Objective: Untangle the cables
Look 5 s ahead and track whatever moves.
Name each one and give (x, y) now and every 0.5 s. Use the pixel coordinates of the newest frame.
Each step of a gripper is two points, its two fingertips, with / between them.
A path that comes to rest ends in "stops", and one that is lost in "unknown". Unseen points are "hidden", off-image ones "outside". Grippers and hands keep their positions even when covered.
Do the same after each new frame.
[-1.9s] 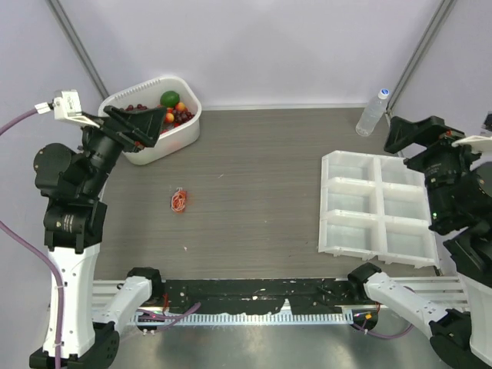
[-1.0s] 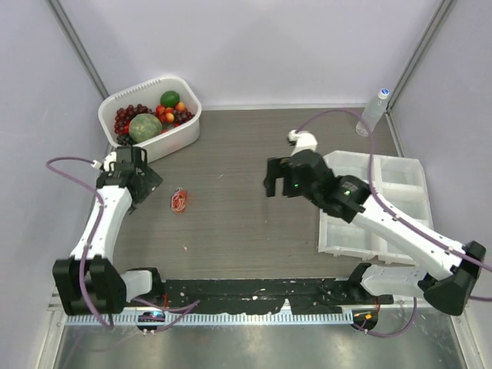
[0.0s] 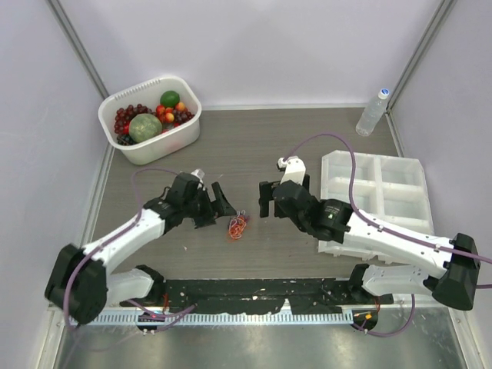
long orange cable: (237, 228) (235, 228) (234, 228) (235, 229) (237, 229) (236, 232) (231, 229) (230, 224) (251, 197) (247, 193) (245, 190)
purple cable: (239, 222) (235, 226) (235, 226) (236, 227) (237, 228) (236, 232) (234, 236) (229, 249) (257, 222) (254, 218) (253, 218)
white cable: (238, 224) (235, 227) (234, 227) (235, 227) (237, 229) (236, 232) (234, 236) (228, 248) (256, 222) (253, 218) (253, 218)
short red-orange cable: (237, 228) (235, 228) (234, 228) (235, 229) (237, 230) (236, 233) (234, 238) (231, 252) (258, 224) (254, 220) (252, 221)
robot's left gripper: (216, 221)/(235, 212) (214, 229)/(229, 223) (210, 237)/(221, 232) (212, 234)/(223, 230) (223, 231)/(234, 228) (226, 228)/(238, 222) (226, 225)/(235, 219) (223, 230)/(233, 225) (228, 229)/(240, 223) (221, 208)/(233, 219) (240, 196)/(255, 201)
robot's right gripper: (260, 201)/(287, 196) (236, 232)/(250, 226) (233, 226)/(242, 223) (236, 226)/(236, 226) (235, 215)/(236, 215) (228, 220)/(229, 220) (213, 205)/(213, 205) (225, 153)/(226, 153) (237, 117)/(237, 117) (233, 132)/(233, 131) (233, 128)/(233, 128)

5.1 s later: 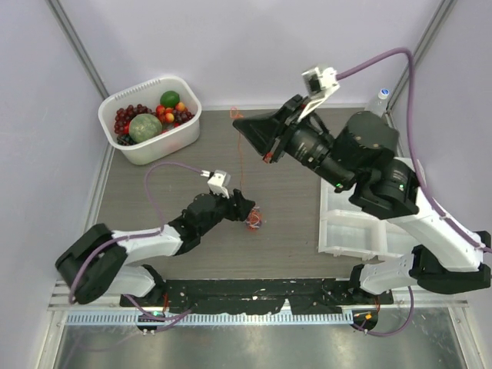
long orange cable: (246, 188) (271, 156) (296, 150) (300, 159) (272, 196) (252, 222) (248, 226) (249, 226) (252, 228) (260, 230) (268, 232)
purple cable: (254, 218) (233, 211) (226, 208) (221, 203) (213, 215) (209, 230) (211, 235) (214, 236) (222, 233) (230, 230) (238, 234)
white cable: (254, 218) (234, 212) (227, 209) (221, 204) (213, 215) (209, 231) (210, 238) (213, 239) (220, 236) (230, 233) (239, 234)
short red-orange cable: (253, 221) (233, 212) (226, 209) (221, 203) (214, 214) (211, 228) (213, 233) (216, 235) (223, 234) (230, 231) (237, 233)
robot's left gripper: (240, 198)/(254, 202) (230, 197)/(244, 198) (223, 194)/(235, 192) (218, 193)/(231, 190) (212, 203)/(222, 200) (212, 226)/(221, 223) (214, 229)/(223, 227) (211, 229)/(228, 226) (208, 216)/(220, 216) (212, 223)/(225, 222) (225, 216)/(236, 217)
robot's right gripper: (236, 121)/(236, 121) (328, 64)/(328, 64) (404, 43)/(404, 42) (443, 63)/(443, 63) (273, 185)/(273, 185) (275, 220)/(289, 216) (230, 226)/(243, 214) (229, 214)/(229, 214) (235, 220)/(235, 220) (230, 218)/(230, 218) (230, 216)/(230, 216)

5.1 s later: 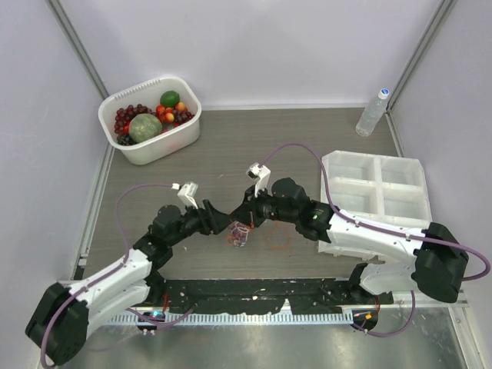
long orange cable: (268, 232) (273, 234) (272, 232) (272, 231) (272, 231) (249, 218) (241, 233) (272, 216) (286, 229) (289, 229) (291, 229)
purple cable: (239, 234) (240, 238) (233, 229) (228, 219) (225, 210) (222, 210) stops
white cable: (240, 234) (243, 237) (234, 231) (229, 221) (225, 211) (224, 213) stops
short red-orange cable: (238, 233) (242, 234) (235, 226) (229, 219) (226, 211) (223, 215) (220, 218) stops
robot's left gripper: (223, 216)/(234, 217) (218, 219)/(229, 222) (211, 219)/(227, 222) (221, 214)/(234, 220) (216, 206)/(230, 205) (212, 211)/(225, 208) (204, 216)/(222, 212) (204, 215)/(223, 212) (206, 211)/(223, 209) stops
robot's right gripper: (230, 216)/(230, 216) (229, 213)/(229, 213) (229, 210)/(230, 210) (226, 211)/(226, 211) (221, 214)/(222, 214) (235, 135)/(235, 135) (253, 187)/(253, 187) (280, 154)/(280, 154) (284, 222)/(284, 222) (279, 227)/(299, 225) (281, 225)/(304, 223)

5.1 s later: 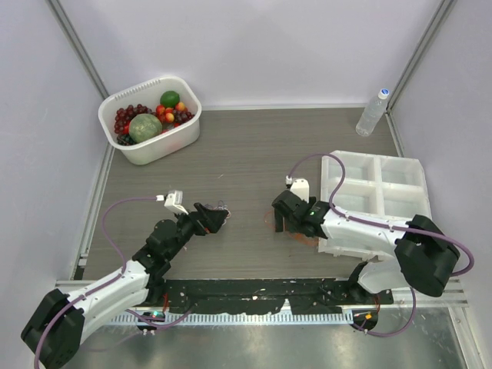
long orange cable: (291, 229) (289, 227) (281, 219) (308, 167) (337, 159) (344, 165) (345, 167) stops
robot's right gripper: (281, 224)/(304, 222) (290, 225)/(307, 227) (293, 220)/(293, 220) (323, 160)/(323, 160) (361, 158)/(362, 158) (355, 165)/(355, 165) (363, 168)/(363, 168) (362, 172)/(363, 172) (343, 169)/(343, 169) (342, 174)/(345, 175) (350, 163)/(362, 167)

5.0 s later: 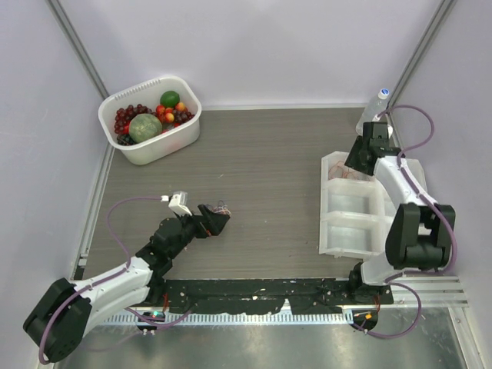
purple cable: (218, 210) (218, 210) (218, 210) (218, 211) (218, 212) (219, 210) (218, 209) (218, 209) (218, 209) (220, 207) (236, 205)
white cable: (222, 213) (222, 216) (221, 217) (222, 217) (222, 218) (223, 218) (223, 218) (223, 218) (223, 218) (227, 214) (237, 215)
short red-orange cable: (221, 216) (221, 217) (220, 218) (220, 218) (221, 219) (222, 219) (222, 219) (222, 219) (222, 219) (225, 219) (234, 223)
robot's left gripper: (210, 216)/(228, 215) (206, 207)/(222, 206) (202, 211)/(216, 206) (201, 210)/(216, 206) (203, 212)/(218, 207) (207, 215)/(223, 211) (207, 212)/(223, 209) (208, 212)/(224, 209) (208, 212)/(224, 209) (209, 213)/(225, 211) (218, 213)/(234, 214)
robot's right gripper: (349, 165)/(360, 169) (280, 195)/(289, 195) (224, 196)/(231, 196) (214, 201)/(222, 200) (226, 205)/(226, 205) (234, 191)/(237, 191) (228, 208)/(232, 206) (223, 206)/(227, 204) (224, 207)/(228, 206) (229, 202)/(229, 202) (240, 193)/(240, 193)

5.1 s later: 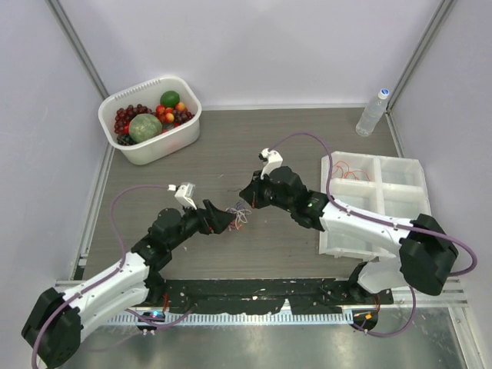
purple cable: (238, 205) (242, 205) (253, 177) (266, 172) (271, 190) (232, 172) (255, 199) (238, 187) (229, 163) (242, 134) (250, 113)
white cable: (238, 215) (246, 227) (247, 199) (260, 199) (274, 233) (215, 194) (276, 245) (239, 224) (227, 206) (226, 202) (222, 207)
short red-orange cable: (235, 224) (244, 229) (246, 204) (262, 204) (280, 232) (216, 193) (277, 239) (243, 225) (232, 205) (229, 188) (227, 184)
robot's left gripper: (219, 213)/(235, 214) (232, 208)/(246, 217) (238, 199)/(251, 200) (227, 207)/(240, 206) (216, 192)/(230, 199) (213, 197)/(230, 201) (230, 189)/(243, 200) (243, 172)/(254, 182) (244, 178)/(250, 179) (237, 182)/(241, 181) (232, 186)/(236, 185)
robot's right gripper: (241, 194)/(241, 194) (243, 187)/(243, 187) (242, 164)/(242, 164) (341, 103)/(341, 103) (262, 141)/(262, 141) (242, 149)/(242, 149) (237, 149)/(237, 149) (233, 150)/(233, 150) (225, 125)/(225, 125) (252, 80)/(252, 80) (275, 41)/(275, 41)

